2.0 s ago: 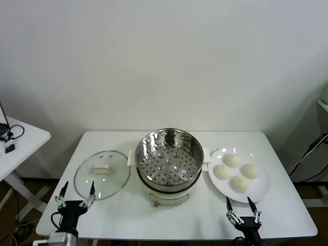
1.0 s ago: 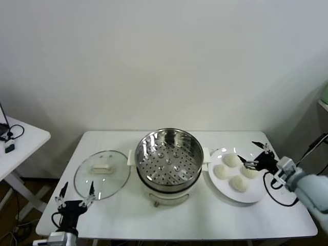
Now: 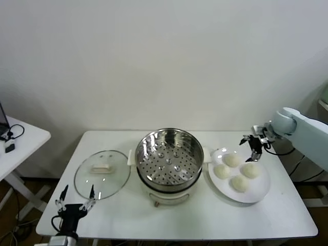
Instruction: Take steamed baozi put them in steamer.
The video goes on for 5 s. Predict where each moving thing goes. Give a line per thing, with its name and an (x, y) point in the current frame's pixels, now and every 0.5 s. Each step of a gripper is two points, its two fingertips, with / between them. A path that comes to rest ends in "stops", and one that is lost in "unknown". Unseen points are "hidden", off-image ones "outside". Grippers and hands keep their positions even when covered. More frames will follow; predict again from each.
white baozi: (232, 160) (232, 160) (231, 160) (231, 159) (226, 147) (211, 128) (185, 126) (169, 132) (168, 141) (170, 144) (171, 145)
robot's left gripper: (67, 187)/(91, 186) (65, 189)/(90, 188) (66, 190)/(90, 189) (64, 190)/(88, 189) (63, 190)/(88, 189) (64, 189)/(89, 188) (61, 189)/(86, 188) (60, 192)/(85, 190) stops
robot's right gripper: (240, 145)/(245, 162) (235, 148)/(240, 164) (231, 152)/(235, 167) (232, 154)/(235, 165) (230, 138)/(234, 151) (203, 119)/(207, 133) (177, 119)/(187, 131) (161, 132)/(174, 139) (162, 139)/(176, 144) (161, 141)/(178, 146) (168, 134)/(186, 141)

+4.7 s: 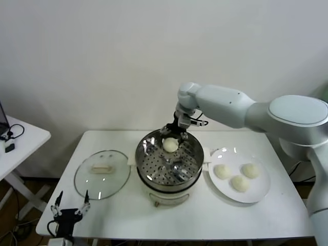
white baozi: (222, 172) (222, 172) (222, 172) (222, 172) (222, 172) (221, 171) (221, 169) (221, 147) (175, 139) (153, 154) (150, 159)
robot's left gripper: (61, 193)/(86, 192) (62, 193)/(86, 192) (61, 193)/(86, 191) (58, 194)/(83, 192) (55, 195)/(80, 193) (55, 196)/(80, 194) (55, 195)/(81, 193) (57, 194)/(82, 193) (55, 193)/(80, 191) (53, 193)/(78, 191) (51, 193)/(77, 191)
robot's right gripper: (160, 141)/(178, 146) (187, 129)/(204, 139) (230, 148)/(241, 165) (229, 160)/(235, 177) (222, 161)/(225, 178) (220, 165)/(223, 179) (223, 162)/(226, 174) (216, 140)/(220, 153) (170, 135)/(173, 150) (151, 150)/(153, 164) (149, 149)/(152, 166)

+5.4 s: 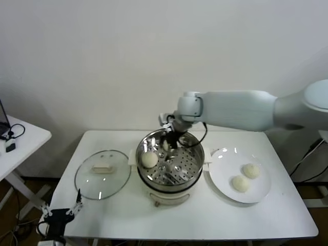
white baozi: (240, 183) (240, 183) (240, 183) (240, 183) (240, 181) (240, 174) (222, 165) (193, 155) (177, 160) (171, 175) (171, 175)
robot's right gripper: (164, 144)/(168, 162) (220, 149)/(228, 168) (241, 166)/(249, 184) (239, 172)/(246, 190) (237, 175)/(243, 193) (237, 174)/(243, 188) (224, 145)/(234, 158) (183, 140)/(200, 148) (165, 167)/(183, 169) (162, 176)/(180, 177) (174, 160)/(196, 164)

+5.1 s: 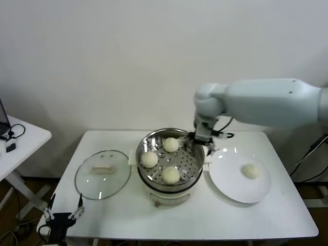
white baozi: (250, 171) (250, 171) (250, 171) (250, 171) (250, 167) (242, 157) (212, 141) (191, 151) (187, 157) stops
robot's left gripper: (54, 196)/(79, 195) (55, 194)/(81, 193) (54, 195)/(80, 194) (53, 197)/(79, 196) (53, 196)/(79, 196) (54, 194)/(80, 194) (54, 193)/(80, 193) (54, 193)/(81, 192) (54, 193)/(80, 192) (54, 193)/(80, 192) (58, 191)/(83, 190)
robot's right gripper: (186, 152)/(207, 159) (237, 148)/(252, 164) (246, 154)/(255, 170) (247, 161)/(255, 177) (249, 165)/(255, 178) (245, 154)/(250, 165) (209, 134)/(214, 146) (190, 146)/(195, 159) (185, 152)/(190, 165) (184, 142)/(189, 160) (188, 115)/(184, 134)

